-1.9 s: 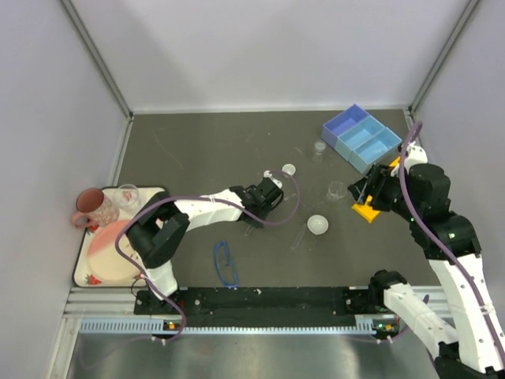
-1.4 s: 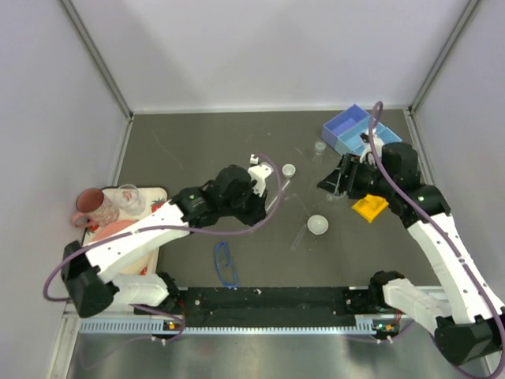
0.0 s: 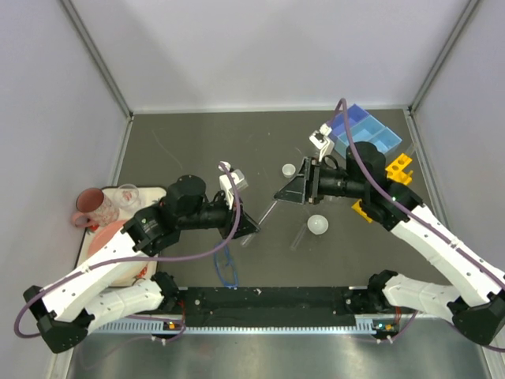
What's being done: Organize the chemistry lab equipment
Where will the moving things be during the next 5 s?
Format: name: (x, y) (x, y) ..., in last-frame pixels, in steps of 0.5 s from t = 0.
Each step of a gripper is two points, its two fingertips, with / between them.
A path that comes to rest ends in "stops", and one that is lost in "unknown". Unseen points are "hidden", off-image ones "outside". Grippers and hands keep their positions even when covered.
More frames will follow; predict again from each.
clear glass test tube: (260, 222) (260, 222) (261, 220) (284, 181) (381, 153) (403, 151) (402, 151) (402, 151) (403, 152) hidden hidden
robot's left gripper: (258, 226)/(259, 228) (258, 225)/(259, 227) (251, 214)/(264, 232) (233, 193)/(255, 210) (219, 207)/(242, 223) (220, 218)/(241, 234) (221, 220)/(242, 237) stops
robot's right gripper: (273, 196)/(279, 195) (269, 196)/(272, 196) (269, 196)/(272, 195) (291, 161)/(295, 160) (390, 127)/(395, 129) (420, 131)/(425, 133) (415, 131)/(420, 133) (413, 135)/(418, 137) (412, 137)/(416, 139) (410, 143)/(414, 145) (406, 151)/(410, 154)

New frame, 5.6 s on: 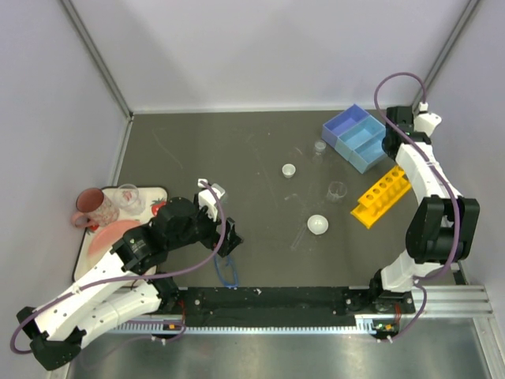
clear glass test tube: (300, 235) (300, 235) (300, 235) (300, 235) (300, 235) (300, 235) (296, 231) (293, 227) (287, 233) (274, 256) (277, 258)
robot's left gripper: (222, 222)/(242, 239) (222, 222)/(242, 239) (224, 219)/(246, 235) (247, 223)/(268, 235) (279, 220)/(297, 230) (285, 228)/(300, 236) (290, 228)/(295, 231) (287, 229)/(289, 230) (288, 233)/(290, 235) (278, 255)/(278, 258) (281, 254)/(282, 257)
robot's right gripper: (403, 157)/(410, 161) (401, 153)/(414, 162) (382, 141)/(399, 150) (348, 165)/(365, 169) (351, 184)/(368, 187) (350, 191)/(367, 194) (350, 193)/(367, 195) (346, 196)/(362, 198) (318, 209)/(330, 208) (301, 228)/(305, 224) (285, 244)/(287, 239)

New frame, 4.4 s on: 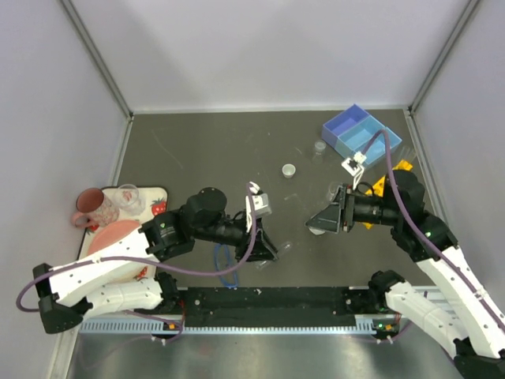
clear glass test tube: (274, 256) (277, 258) (276, 257) (275, 256) (295, 219) hidden (420, 174) (425, 176) (425, 177) (418, 175) (417, 174)
robot's left gripper: (277, 254)/(278, 257) (281, 255)/(281, 258) (280, 251)/(280, 254) (277, 243)/(279, 257) (262, 214)/(277, 237) (234, 213)/(255, 233) (227, 223)/(247, 242) (224, 229)/(244, 248) stops
robot's right gripper: (304, 222)/(309, 219) (287, 243)/(289, 238) (281, 245)/(283, 241) (278, 243)/(279, 242) (295, 212)/(299, 211) (385, 156)/(391, 158) (426, 162)/(432, 165) (432, 167)/(436, 171) (432, 168)/(435, 172) (424, 169)/(428, 173) (425, 164)/(429, 168)

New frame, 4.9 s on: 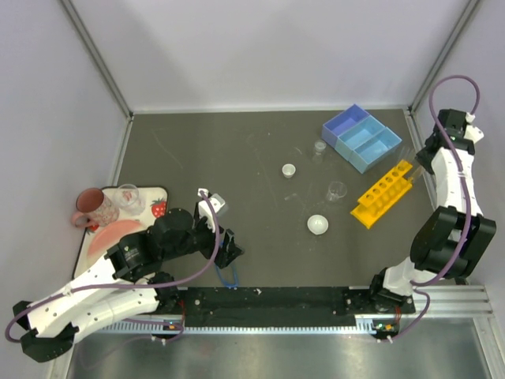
robot's left gripper: (224, 231)/(243, 250) (224, 231)/(244, 250) (224, 231)/(244, 250) (224, 231)/(244, 250) (224, 231)/(244, 250) (225, 231)/(245, 250) (228, 215)/(251, 232) (263, 169)/(288, 185) (270, 166)/(293, 181) (252, 174)/(276, 188) (246, 180)/(269, 195)
robot's right gripper: (425, 165)/(428, 169) (425, 162)/(429, 166) (424, 165)/(428, 169) (419, 173)/(423, 177) (415, 174)/(423, 182) (420, 161)/(430, 172) (412, 145)/(426, 155) (378, 151)/(393, 158) (360, 140)/(373, 147) (358, 130)/(369, 136) (356, 134)/(367, 139)

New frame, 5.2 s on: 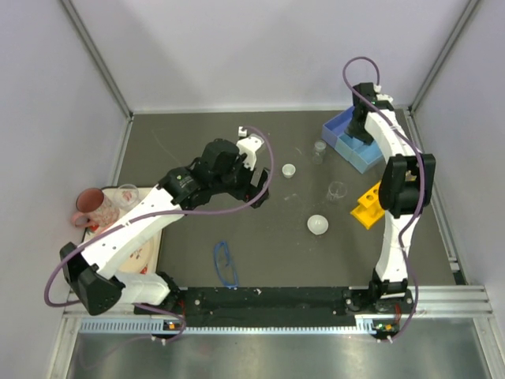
blue three-compartment organizer: (361, 138) (360, 138) (354, 135) (353, 124) (324, 102) (263, 110) (235, 150) (227, 173) (226, 187) stops
robot's left gripper: (245, 180)/(268, 195) (244, 184)/(267, 199) (243, 184)/(266, 199) (240, 183)/(263, 198) (232, 181)/(256, 196) (219, 182)/(245, 197) (210, 186)/(236, 200) (206, 186)/(233, 200) (204, 190)/(231, 204) (202, 191)/(230, 203) (199, 199)/(225, 207)
robot's right gripper: (353, 138)/(364, 143) (352, 146)/(357, 149) (354, 148)/(354, 148) (360, 131)/(360, 131) (335, 109)/(335, 109) (278, 113)/(278, 113) (253, 152)/(253, 152) (244, 177)/(245, 177) (245, 188)/(245, 188) (234, 185)/(243, 178) (268, 157)/(282, 151)

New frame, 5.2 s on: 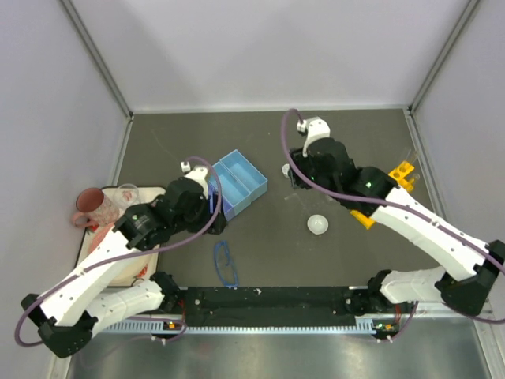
blue safety glasses: (226, 265) (226, 265) (226, 265) (226, 264) (226, 262) (226, 261) (227, 259) (228, 255) (227, 234) (221, 206) (215, 201)
robot's left gripper: (206, 221)/(226, 223) (207, 262)/(225, 257) (204, 266)/(220, 260) (204, 261)/(218, 256) (210, 250)/(225, 246) (208, 245)/(221, 242) (213, 247)/(219, 246) (214, 247)/(214, 247) (221, 217)/(221, 217) (201, 194)/(201, 194) (195, 191)/(195, 191)
robot's right gripper: (290, 172)/(304, 167) (298, 202)/(312, 197) (302, 213)/(315, 207) (301, 215)/(314, 210) (301, 216)/(314, 210) (300, 218)/(313, 212) (299, 219)/(311, 213) (298, 219)/(310, 214) (297, 219)/(308, 214) (299, 220)/(310, 215) (301, 224)/(310, 220)

